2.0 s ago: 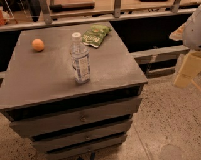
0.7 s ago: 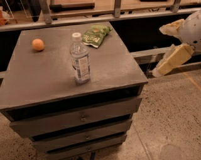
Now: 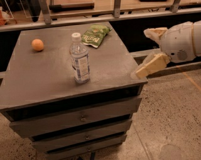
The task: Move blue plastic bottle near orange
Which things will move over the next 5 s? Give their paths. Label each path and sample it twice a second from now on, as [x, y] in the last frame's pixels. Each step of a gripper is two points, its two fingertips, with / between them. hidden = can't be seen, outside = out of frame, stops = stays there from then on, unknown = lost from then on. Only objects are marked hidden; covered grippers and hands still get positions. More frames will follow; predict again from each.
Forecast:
robot gripper with tan fingers: [133, 77]/[145, 32] [126, 78]/[140, 34] [126, 78]/[139, 34] [107, 81]/[122, 39] [90, 83]/[105, 43] [78, 84]/[95, 46] [73, 84]/[89, 48] [74, 83]/[88, 49] [73, 78]/[83, 53] [72, 72]/[78, 56] [71, 70]/[77, 55]

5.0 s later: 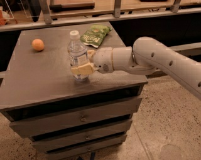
clear plastic bottle with blue label: [78, 58] [77, 44] [77, 27] [73, 21] [65, 20] [56, 23] [54, 26] [53, 28] [51, 29] [50, 31] [51, 32]
robot gripper with tan fingers: [71, 70]/[77, 55] [69, 56]/[76, 42] [68, 40]/[76, 26] [65, 32]/[72, 20] [57, 30]/[63, 19] [48, 32]/[55, 21] [46, 35]/[53, 24] [45, 36]/[52, 26] [42, 37]/[50, 28] [42, 39]/[49, 30] [42, 40]/[50, 31]

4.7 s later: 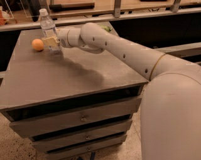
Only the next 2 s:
robot gripper with tan fingers: [42, 40]/[49, 31] [42, 41]/[50, 32] [41, 45]/[59, 30] [44, 48]/[71, 28] [54, 49]/[84, 29]

